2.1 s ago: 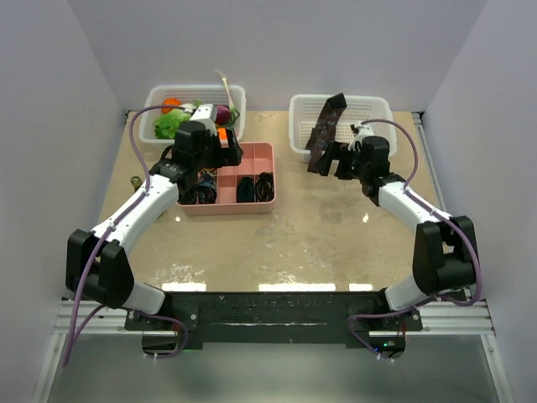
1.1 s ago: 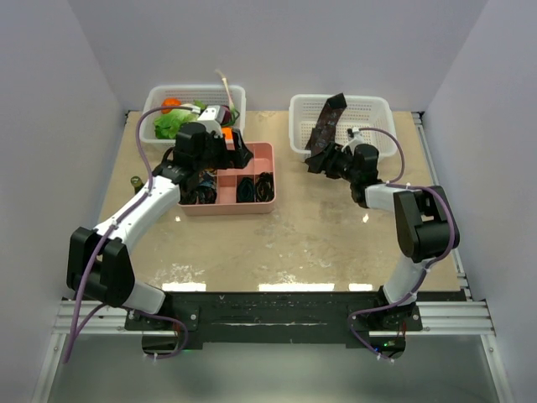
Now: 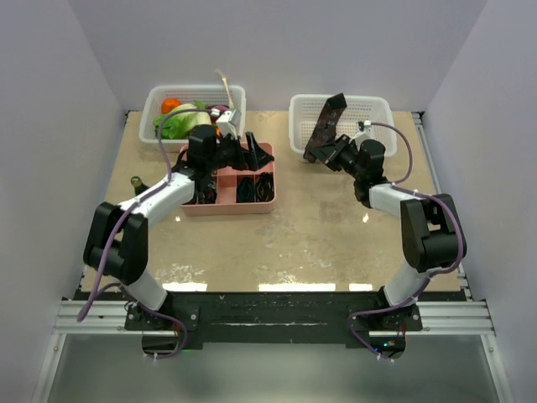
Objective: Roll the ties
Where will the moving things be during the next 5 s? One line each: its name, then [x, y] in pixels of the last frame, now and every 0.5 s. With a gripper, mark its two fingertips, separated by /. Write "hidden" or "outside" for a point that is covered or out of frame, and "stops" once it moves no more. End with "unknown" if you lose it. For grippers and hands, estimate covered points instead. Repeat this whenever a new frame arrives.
dark floral necktie: [326, 128] [326, 128] [326, 128] [320, 131] [312, 134] [281, 163] [284, 179] [280, 183] [271, 189] [265, 194] [306, 206]
robot's left gripper: [256, 156]/[274, 158] [297, 156]/[308, 159] [308, 157]/[315, 159] [312, 152]/[312, 152] [300, 103]/[300, 103] [256, 153]/[256, 154] [252, 185]/[252, 185] [249, 207]/[249, 207] [238, 227]/[238, 227] [229, 243]/[228, 244] [251, 216]/[251, 217]
robot's right gripper: [311, 150]/[312, 151] [312, 149]/[312, 149] [312, 150]/[312, 150] [310, 141]/[319, 151] [323, 135]/[337, 147] [320, 158]/[334, 170] [291, 173]/[303, 187] [285, 159]/[292, 170] [290, 153]/[294, 162] [291, 151]/[291, 152] [348, 138]/[348, 138]

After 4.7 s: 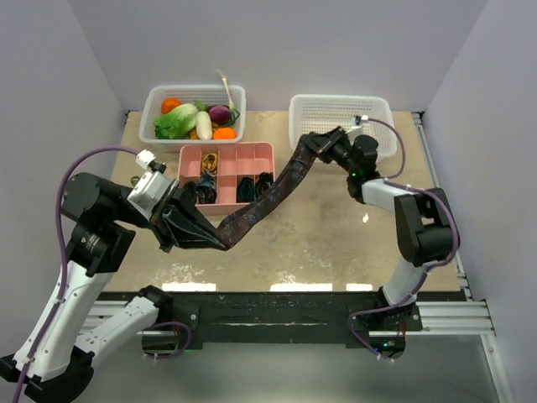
dark floral necktie: [273, 196] [330, 215] [333, 234] [328, 220] [323, 220] [319, 222] [318, 224] [317, 224] [317, 224] [317, 225] [318, 233]
robot's left gripper: [229, 242]/[229, 242] [264, 214]/[264, 214] [264, 224]/[264, 225] [253, 232]/[253, 232] [239, 247]/[239, 247] [222, 265]/[222, 265] [208, 247]/[220, 250] [213, 230]/[223, 232] [238, 237]/[238, 237] [233, 252]/[233, 252] [231, 250]/[231, 250]
robot's right gripper: [304, 139]/[304, 139] [371, 162]/[372, 163] [376, 195]/[377, 197] [372, 190]/[386, 208] [373, 206]/[390, 225] [369, 199]/[391, 215] [314, 200]/[340, 202] [296, 209]/[320, 206] [301, 210]/[324, 207] [304, 215]/[326, 212] [310, 224]/[329, 222]

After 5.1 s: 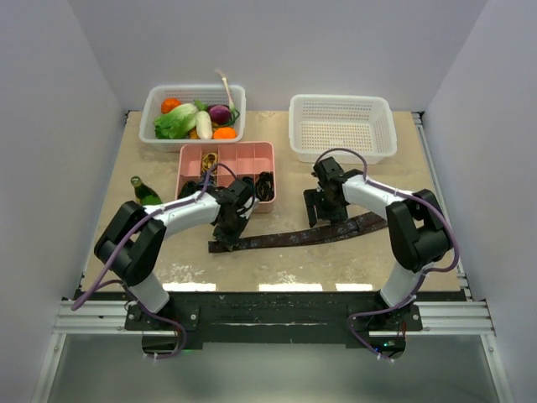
dark floral necktie: [319, 235] [321, 239] [325, 238] [331, 238] stops
robot's left gripper: [232, 249]/[232, 249] [233, 245]/[233, 245] [232, 242]/[232, 242] [232, 240]/[232, 240] [241, 207]/[256, 211] [227, 203]/[241, 202] [207, 227]/[219, 223] [205, 237]/[215, 233] [204, 234]/[214, 231] stops
robot's right gripper: [311, 226]/[330, 224] [315, 229]/[336, 227] [347, 215]/[368, 221] [359, 216]/[380, 225] [346, 188]/[369, 194] [276, 210]/[297, 205] [245, 236]/[257, 230] [226, 234]/[229, 233] [218, 237]/[220, 235] [220, 233]/[223, 231] [233, 235]/[236, 233]

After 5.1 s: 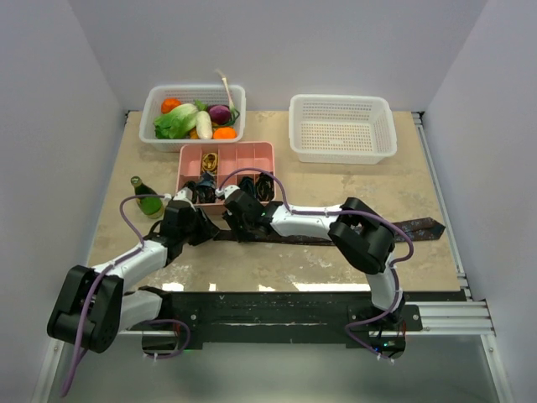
robot's left gripper: [210, 233]/[218, 229] [215, 232]/[217, 231] [215, 236]/[215, 236] [212, 233]/[212, 233] [217, 230]/[217, 230] [222, 225]/[222, 225] [230, 223]/[230, 223] [230, 223]/[230, 223] [230, 223]/[230, 223] [237, 228]/[237, 228] [237, 228]/[245, 225]
robot's right gripper: [234, 236]/[237, 234] [234, 236]/[237, 234] [233, 236]/[236, 234] [228, 238]/[231, 237] [224, 240]/[225, 240] [227, 236]/[227, 236] [228, 234]/[228, 234] [230, 235]/[230, 235] [238, 230]/[238, 230] [246, 223]/[246, 223] [247, 223]/[247, 223]

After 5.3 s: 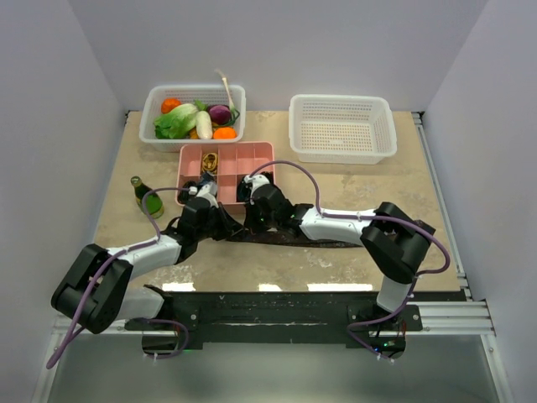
robot's left gripper: [242, 226]/[242, 226] [241, 232]/[241, 232] [233, 228]/[244, 225] [216, 231]/[228, 225] [225, 237]/[228, 235] [227, 234]/[227, 234] [223, 233]/[223, 233] [219, 226]/[219, 226] [221, 225]/[221, 225] [228, 224]/[228, 224] [231, 224]/[231, 224]
robot's right gripper: [245, 225]/[245, 225] [243, 231]/[243, 231] [243, 232]/[243, 232] [243, 232]/[243, 232] [243, 232]/[243, 232] [243, 232]/[243, 232] [243, 232]/[243, 232] [240, 232]/[240, 232] [233, 227]/[233, 227] [232, 232]/[232, 232] [230, 231]/[230, 231]

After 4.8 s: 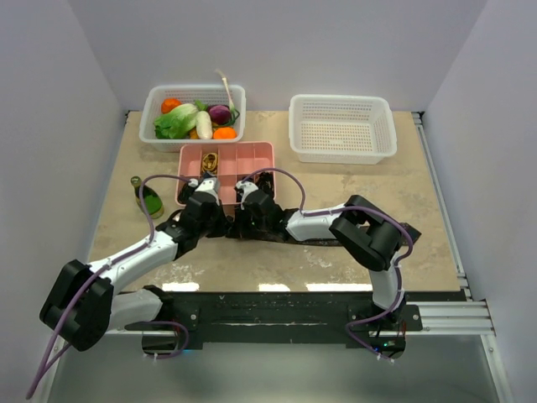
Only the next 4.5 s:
robot's left gripper: [230, 225]/[230, 225] [233, 223]/[233, 223] [232, 225]/[232, 225] [232, 224]/[232, 224] [241, 228]/[241, 228] [243, 229]/[255, 230] [251, 229]/[254, 229] [251, 231]/[251, 231] [238, 228]/[249, 228] [216, 227]/[231, 225]
robot's right gripper: [231, 232]/[231, 232] [231, 231]/[231, 231] [232, 233]/[232, 233] [235, 224]/[235, 224] [253, 224]/[253, 224] [257, 221]/[257, 221] [254, 222]/[254, 222] [253, 230]/[253, 230] [247, 227]/[247, 227] [244, 224]/[244, 224]

